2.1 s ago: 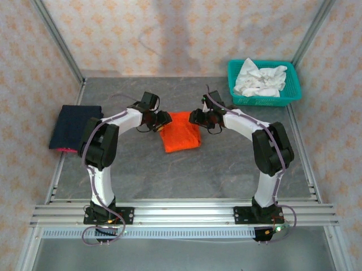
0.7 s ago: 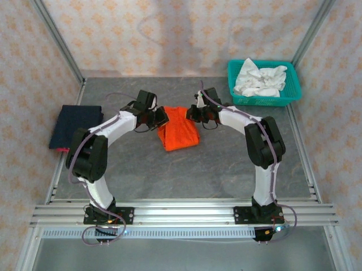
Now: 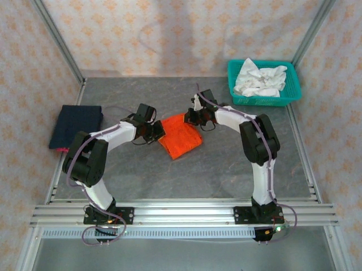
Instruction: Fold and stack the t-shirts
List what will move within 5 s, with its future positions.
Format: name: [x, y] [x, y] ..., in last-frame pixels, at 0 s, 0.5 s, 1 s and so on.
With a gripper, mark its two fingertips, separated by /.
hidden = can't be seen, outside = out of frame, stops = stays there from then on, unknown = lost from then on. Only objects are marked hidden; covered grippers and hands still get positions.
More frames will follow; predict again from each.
orange folded t-shirt: [179, 134] [181, 133] [182, 129] [180, 125] [181, 125] [182, 125] [180, 126] [172, 128] [156, 133] [148, 133] [147, 133]
navy folded t-shirt: [76, 128] [76, 128] [76, 128] [76, 128] [76, 128] [76, 128] [76, 128] [76, 128] [76, 128] [79, 127] [85, 124]
pink folded t-shirt: [78, 132] [78, 132] [78, 132] [78, 132] [78, 132] [78, 132] [78, 132] [78, 132] hidden [80, 131] [86, 129]
robot's left gripper: [164, 135]/[164, 135] [160, 143]/[167, 137] [166, 125]/[171, 122] [158, 129]/[173, 120] [165, 131]/[176, 125] [162, 129]/[176, 121] [152, 125]/[166, 117] [124, 123]/[140, 113] [94, 127]/[108, 113] [85, 132]/[98, 118] [98, 126]/[109, 111]
robot's right gripper: [185, 121]/[185, 121] [183, 123]/[194, 126] [192, 126]/[204, 130] [191, 113]/[203, 119] [189, 120]/[193, 122] [191, 123]/[191, 124] [189, 124]/[189, 124] [183, 126]/[183, 126] [164, 129]/[164, 129] [157, 131]/[157, 131] [157, 131]/[157, 131]

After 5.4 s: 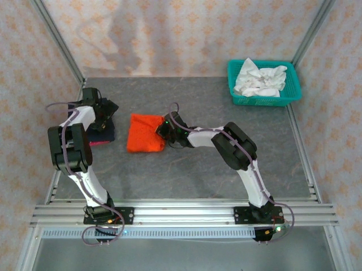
orange folded t-shirt: [147, 133] [148, 133] [149, 133] [149, 133] [146, 134] [146, 134] [145, 135] [134, 127] [117, 115] [104, 112] [97, 111]
robot's left gripper: [104, 124]/[115, 110] [119, 127]/[134, 116] [131, 136]/[142, 130] [133, 136]/[146, 130] [134, 136]/[146, 130] [147, 131]/[150, 129] [145, 131]/[146, 131] [130, 124]/[130, 123] [113, 106]/[114, 106] [99, 102]/[99, 102] [91, 101]/[92, 101]
robot's right gripper: [158, 131]/[158, 131] [160, 119]/[172, 124] [168, 123]/[179, 128] [158, 122]/[168, 126] [158, 129]/[162, 130] [159, 130]/[159, 130] [156, 125]/[168, 130] [159, 124]/[171, 127] [138, 130]/[150, 127] [136, 128]/[147, 124] [136, 128]/[146, 124]

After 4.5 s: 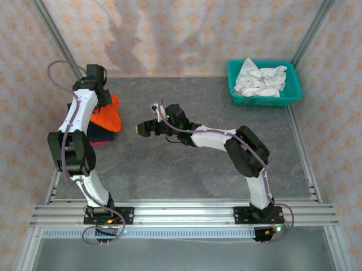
orange folded t-shirt: [104, 112] [97, 111] [93, 116] [90, 118] [90, 119] [88, 120] [87, 120] [84, 121] [79, 121] stops
navy folded t-shirt: [90, 122] [90, 122] [90, 122] [90, 122] [90, 122] [90, 122] [90, 122] [88, 123] [83, 125] stops
pink folded t-shirt: [90, 127] [90, 127] [90, 127] [90, 127] [90, 127] [90, 127] [90, 127] [90, 127] hidden [82, 130] [82, 130]
robot's left gripper: [99, 102]/[99, 102] [91, 101]/[92, 101] [85, 110]/[86, 110] [69, 117]/[88, 112] [77, 105]/[91, 99] [73, 125]/[90, 115] [74, 116]/[93, 106] [112, 120]/[126, 115] [105, 133]/[121, 125] [111, 118]/[130, 113] [103, 128]/[124, 126]
robot's right gripper: [136, 128]/[147, 124] [136, 128]/[146, 124] [136, 128]/[146, 124] [135, 128]/[146, 125] [135, 128]/[146, 126] [136, 128]/[146, 125] [137, 127]/[147, 124] [139, 125]/[149, 124] [144, 126]/[154, 125] [192, 110]/[205, 113] [247, 113]/[265, 121]

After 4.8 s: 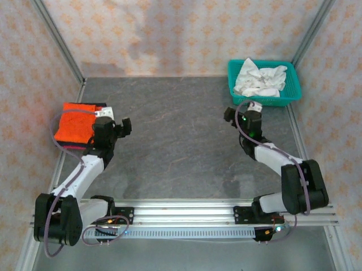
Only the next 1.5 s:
robot's left gripper: [104, 123]/[125, 119] [106, 129]/[126, 128] [111, 127]/[130, 127] [111, 126]/[130, 125]
robot's right gripper: [230, 109]/[246, 115] [258, 117]/[277, 126] [249, 126]/[267, 132] [249, 124]/[267, 130]

